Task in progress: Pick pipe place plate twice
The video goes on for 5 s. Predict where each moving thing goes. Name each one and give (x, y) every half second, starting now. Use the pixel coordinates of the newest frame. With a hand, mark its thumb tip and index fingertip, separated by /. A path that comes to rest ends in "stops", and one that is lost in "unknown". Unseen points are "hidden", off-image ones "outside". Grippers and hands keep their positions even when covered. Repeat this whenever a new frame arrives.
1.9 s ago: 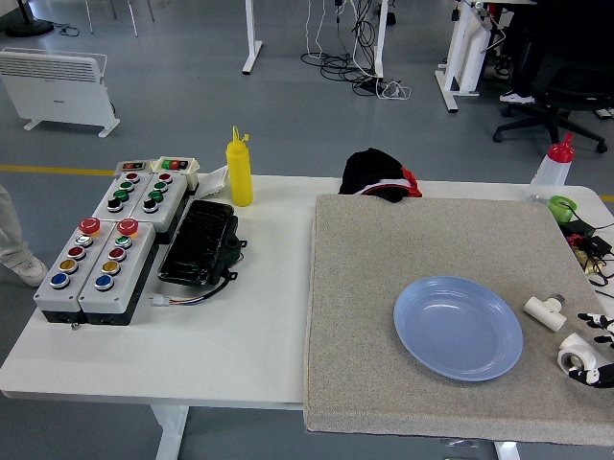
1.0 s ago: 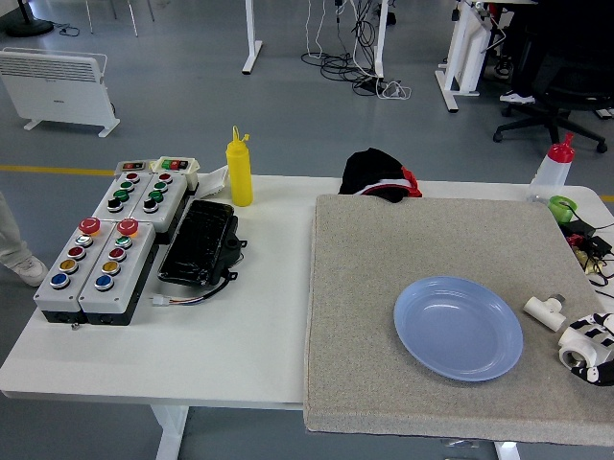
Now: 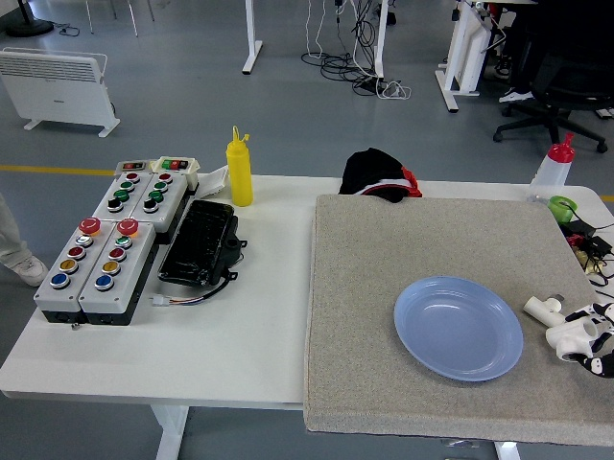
large white pipe tee fitting: (572, 339) (550, 312) (510, 307) (469, 329) (462, 336) (471, 344) (480, 349) stops
five-fingered robot hand: (570, 356)/(566, 319) (546, 329)/(545, 290) (510, 325)/(504, 286) (476, 347)/(460, 310) (480, 342)/(470, 285) (509, 323)/(508, 257) (539, 319)/(541, 261) (534, 322)/(532, 273) (539, 320)/(536, 278) (541, 324)/(536, 287) (540, 320)/(537, 289)

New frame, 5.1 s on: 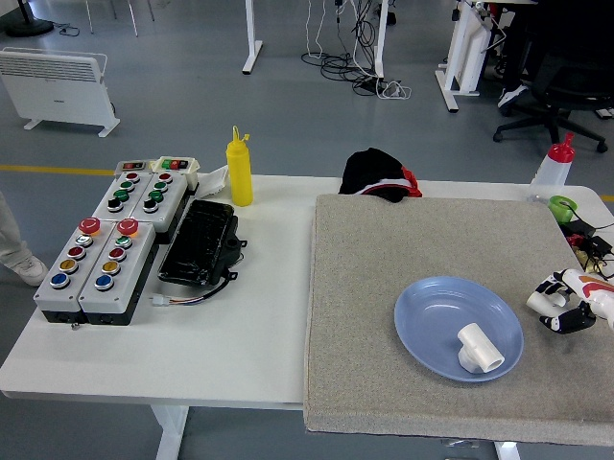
small white pipe tee with metal thread: (548, 305) (517, 265) (453, 286) (445, 298) (438, 305) stops
five-fingered robot hand: (540, 318)/(537, 289) (509, 281)/(505, 249) (449, 302)/(437, 271) (442, 314)/(428, 281) (442, 315)/(427, 277) (435, 289)/(425, 243) (453, 212)/(460, 170) (557, 174)/(531, 145) (560, 172)/(525, 154) (557, 175)/(523, 155) (607, 176)/(574, 153)

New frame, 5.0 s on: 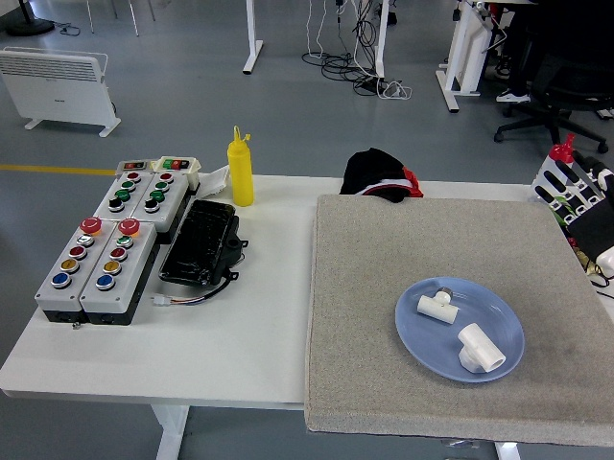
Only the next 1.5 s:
five-fingered robot hand: (607, 176)/(574, 153) (612, 186)/(612, 161) outside outside

